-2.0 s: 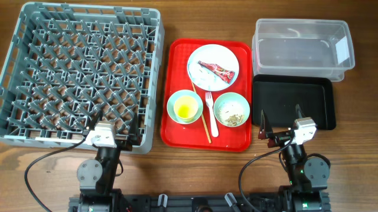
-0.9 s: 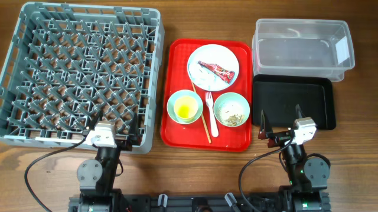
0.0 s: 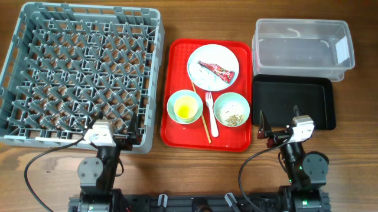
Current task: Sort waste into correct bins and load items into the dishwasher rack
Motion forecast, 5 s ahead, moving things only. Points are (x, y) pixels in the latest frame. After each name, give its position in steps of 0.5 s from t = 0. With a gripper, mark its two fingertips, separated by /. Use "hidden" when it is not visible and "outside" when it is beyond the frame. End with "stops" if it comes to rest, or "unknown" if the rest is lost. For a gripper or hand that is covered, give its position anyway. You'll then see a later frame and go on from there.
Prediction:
red wrapper: (217, 71) (217, 71) (217, 71) (217, 71) (217, 71) (217, 71) (219, 68) (246, 39) (286, 47) (282, 54) (282, 54)
robot's left gripper: (103, 112)/(133, 113) (101, 109)/(132, 107) (103, 105)/(133, 102) stops
robot's right gripper: (262, 111)/(293, 106) (253, 100)/(281, 95) (251, 58)/(279, 52) (241, 56)/(268, 50) (215, 60)/(239, 47) (213, 78)/(231, 65) (222, 77)/(224, 75) (251, 45)/(251, 45) (265, 28)/(288, 36) (191, 65)/(211, 54) (196, 76)/(210, 69)

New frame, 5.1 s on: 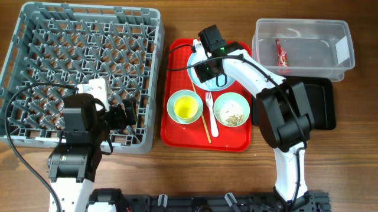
red wrapper: (282, 54) hidden hidden hidden (289, 54) stops
crumpled white napkin: hidden (237, 52) hidden hidden (272, 61) (272, 61) (272, 61) (272, 61) (272, 61) hidden (272, 61)
pale green bowl: (232, 110) (232, 110) (232, 110) (232, 110) (232, 110) (232, 110) (232, 110) (232, 110) (243, 100) (264, 91) (276, 91)
rice and food scraps: (232, 115) (232, 115) (232, 115) (232, 115) (232, 115) (232, 115) (232, 116) (233, 116) (244, 106) (266, 99) (278, 102)
robot's right gripper: (199, 74)/(207, 71) (239, 39)/(240, 39) (280, 31)/(298, 41) (240, 84)/(259, 87) (218, 101)/(238, 99) (209, 104)/(226, 102) (210, 112)/(216, 112) (216, 113)/(217, 113) (218, 99)/(219, 99) (254, 81)/(255, 81) (273, 82)/(273, 82)

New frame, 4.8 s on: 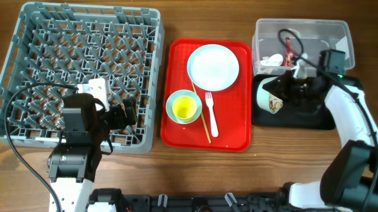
pale green bowl: (272, 95) (283, 86) (286, 82) (282, 87) (258, 76) (232, 62) (215, 68) (210, 72) stops
rice and food scraps: (275, 102) (282, 102) stops
yellow cup: (184, 108) (184, 108) (184, 108) (184, 108) (184, 108) (184, 108) (184, 108) (184, 108) (184, 108) (194, 85) (188, 77)
robot's left gripper: (103, 102)/(133, 99) (103, 102)/(133, 99) (103, 102)/(133, 99) (103, 102)/(133, 99) (103, 102)/(133, 99) (103, 102)/(133, 99) (103, 102)/(133, 99) (103, 102)/(133, 99) (103, 102)/(133, 99) (105, 102)/(136, 100) (135, 85)/(157, 87)
robot's right gripper: (265, 87)/(265, 87) (291, 76)/(291, 76) (296, 74)/(295, 74) (291, 76)/(291, 76) (255, 76)/(255, 76) (216, 57)/(216, 57) (202, 76)/(202, 75) (199, 72)/(209, 69) (189, 105)/(197, 103) (204, 84)/(204, 84) (197, 72)/(197, 72)

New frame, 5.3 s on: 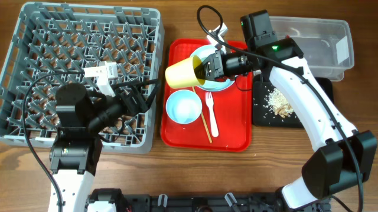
yellow cup: (184, 72) (178, 74) (172, 76) (168, 78) (166, 77) (166, 74) (166, 72) (125, 80) (107, 96) (98, 111) (97, 110)
robot's left gripper: (139, 82)/(158, 82) (154, 74)/(166, 79) (163, 78)/(171, 89) (166, 80)/(173, 89) (160, 76)/(167, 86) (159, 78)/(165, 84) (155, 76)/(162, 81) (116, 86)/(125, 82) (83, 111)/(96, 102) (81, 118)/(106, 100) (131, 79)/(160, 73)
robot's right gripper: (192, 75)/(192, 75) (182, 78)/(182, 78) (176, 81)/(176, 81) (172, 82)/(172, 83) (171, 79)/(171, 80) (171, 79)/(171, 79) (173, 73)/(177, 76) (222, 75)/(231, 78) (245, 77)/(255, 80) (243, 77)/(258, 82) (260, 75)/(287, 87)

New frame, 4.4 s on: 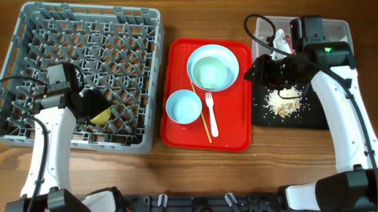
light blue bowl: (184, 107) (184, 107) (184, 107) (184, 107) (184, 104) (176, 84) (132, 51) (112, 47) (103, 57) (100, 68) (100, 68)
robot's left gripper: (82, 120)/(104, 104) (113, 83)/(141, 73) (188, 93)/(210, 97) (197, 111)/(207, 114) (199, 112)/(199, 112) (199, 90)/(199, 90) (134, 39)/(134, 39) (124, 44)/(124, 44) (100, 62)/(101, 57) (81, 74)/(83, 63) (116, 49)/(134, 40)
robot's right gripper: (245, 77)/(256, 80) (250, 76)/(277, 87) (276, 76)/(304, 91) (276, 77)/(304, 92) (276, 78)/(304, 93) (276, 79)/(304, 94) (276, 79)/(304, 94) (276, 78)/(304, 93) (276, 78)/(304, 92) (276, 74)/(304, 89) (281, 72)/(308, 87)

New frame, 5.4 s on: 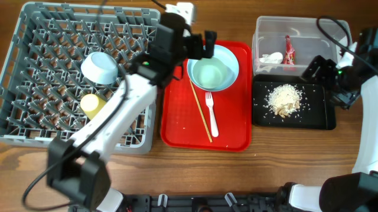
pale green bowl: (210, 72) (210, 72) (209, 72) (207, 69) (207, 51) (148, 30) (135, 32) (129, 37) (123, 40) (119, 43) (119, 43)
robot's left gripper: (185, 31)/(215, 34) (213, 64)/(236, 70) (219, 77)/(227, 79) (224, 72)/(224, 72) (222, 49)/(222, 49) (149, 18)/(149, 18) (136, 26)/(136, 26) (132, 27)/(132, 27) (90, 34)/(96, 21) (112, 52)/(135, 38) (172, 82)/(202, 78)

